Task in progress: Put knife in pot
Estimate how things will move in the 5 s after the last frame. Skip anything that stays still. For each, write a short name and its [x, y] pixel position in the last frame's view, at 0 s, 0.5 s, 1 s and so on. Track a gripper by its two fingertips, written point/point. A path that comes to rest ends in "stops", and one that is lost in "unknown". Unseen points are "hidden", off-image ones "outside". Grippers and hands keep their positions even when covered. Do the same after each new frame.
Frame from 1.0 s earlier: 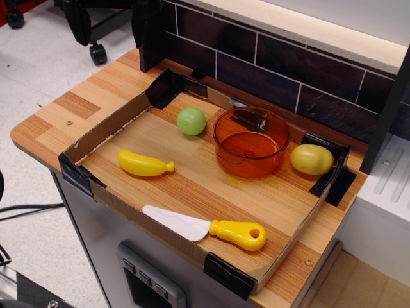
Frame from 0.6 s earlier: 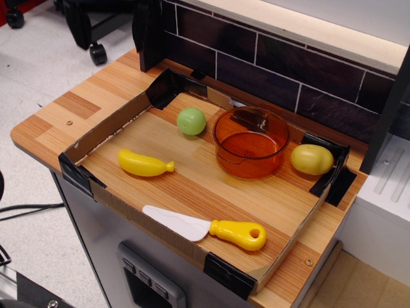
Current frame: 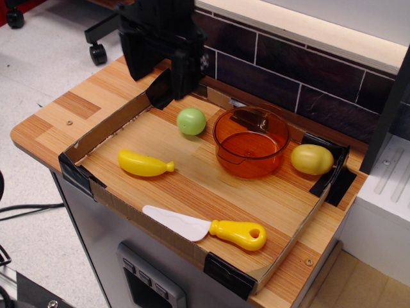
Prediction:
toy knife with yellow handle: [208, 228] [208, 228] [208, 228] [208, 228] [206, 225] [207, 229] [208, 233] [241, 181] [276, 117] [247, 117] [219, 123]
black robot gripper: [136, 79]/[179, 98] [168, 115]/[200, 143] [207, 152]/[231, 190] [215, 183]/[237, 226] [218, 207]/[238, 252] [219, 213]/[233, 244] [221, 220]/[228, 236] [241, 166]/[250, 182] [265, 100]/[279, 114] [242, 91]/[261, 101] [217, 98]/[239, 106]

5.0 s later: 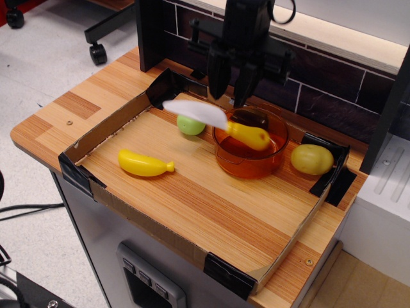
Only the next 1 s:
toy knife with yellow handle: [219, 123] [226, 129] [231, 133]
black robot gripper: [217, 98]/[239, 106] [214, 97]/[250, 110] [199, 83]/[249, 99]

